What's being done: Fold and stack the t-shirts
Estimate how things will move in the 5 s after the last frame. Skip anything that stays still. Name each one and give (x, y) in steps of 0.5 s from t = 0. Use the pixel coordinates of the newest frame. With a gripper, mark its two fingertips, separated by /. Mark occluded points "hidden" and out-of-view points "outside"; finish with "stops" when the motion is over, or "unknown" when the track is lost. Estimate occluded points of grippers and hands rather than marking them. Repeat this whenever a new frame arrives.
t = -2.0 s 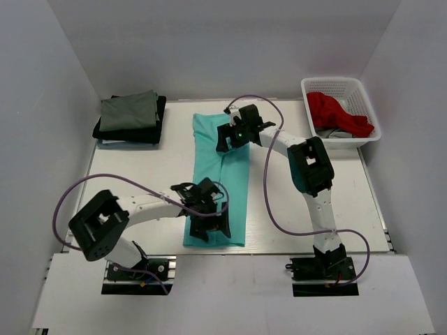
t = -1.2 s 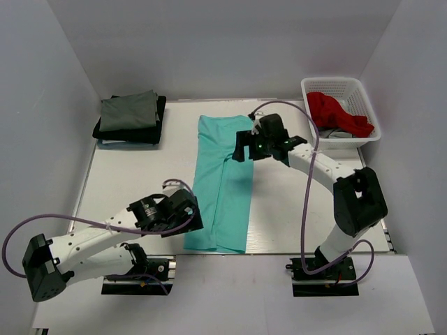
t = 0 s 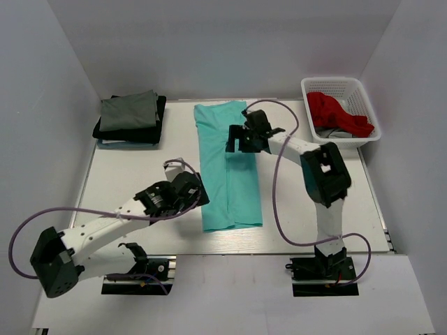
teal t-shirt: (228, 166) (228, 166) (228, 166) (228, 166) (229, 168) (229, 159) (229, 146) (230, 140) stops
robot's left gripper: (185, 203)/(207, 197) (198, 227)/(219, 225) (201, 232)/(218, 231) (207, 229)/(210, 228) (208, 235)/(208, 235) (212, 209)/(212, 209) (211, 169)/(211, 169) (211, 147)/(211, 147) (209, 143)/(209, 143) (197, 142)/(216, 137) (191, 158)/(211, 154)
robot's right gripper: (227, 150)/(244, 150) (248, 201)/(265, 201) (249, 220)/(264, 221) (256, 224)/(257, 224) (259, 232)/(259, 232) (252, 203)/(252, 203) (249, 164)/(249, 164) (250, 142)/(250, 142) (245, 139)/(245, 139) (238, 133)/(255, 137) (246, 153)/(263, 158)

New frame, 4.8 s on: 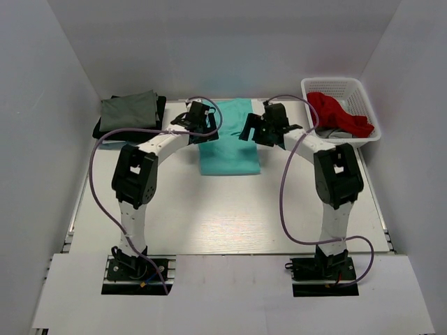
teal t-shirt: (229, 137) (229, 137) (229, 137) (230, 143) (234, 161) (239, 181) (239, 179) (235, 170) (228, 158) (226, 153) (226, 154)
robot's left gripper: (194, 141)/(213, 137) (192, 175)/(208, 172) (203, 173)/(204, 173) (205, 177)/(205, 177) (217, 188)/(217, 188) (219, 190)/(219, 190) (214, 179)/(214, 179) (203, 163)/(203, 163) (188, 150)/(202, 144) (189, 143)/(207, 137) (201, 147)/(217, 141)
robot's right gripper: (240, 137)/(257, 142) (248, 167)/(265, 172) (252, 173)/(254, 173) (256, 173)/(256, 173) (265, 181)/(265, 181) (268, 177)/(268, 177) (265, 163)/(265, 163) (257, 144)/(257, 144) (240, 127)/(243, 128) (239, 128)/(254, 130) (236, 150)/(249, 154)

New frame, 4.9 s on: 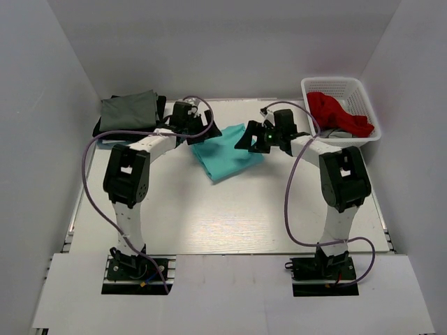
teal t-shirt: (226, 153) (225, 158) (225, 161) (225, 161) (227, 161) (217, 155) (205, 144) (178, 113) (153, 95) (137, 93) (134, 98)
robot's left gripper: (204, 139)/(220, 134) (201, 144)/(217, 140) (198, 137)/(216, 135) (190, 160)/(208, 157) (201, 162)/(214, 161) (208, 159)/(208, 159) (188, 134)/(188, 134) (168, 96)/(168, 96) (140, 90)/(140, 90) (126, 83)/(126, 83) (117, 92)/(121, 93)
robot's right gripper: (235, 146)/(248, 150) (237, 157)/(248, 161) (234, 161)/(247, 162) (240, 160)/(254, 160) (247, 162)/(262, 162) (251, 162)/(267, 161) (262, 159)/(280, 160) (266, 160)/(284, 162) (261, 155)/(277, 158) (255, 156)/(270, 160) (253, 153)/(268, 156)

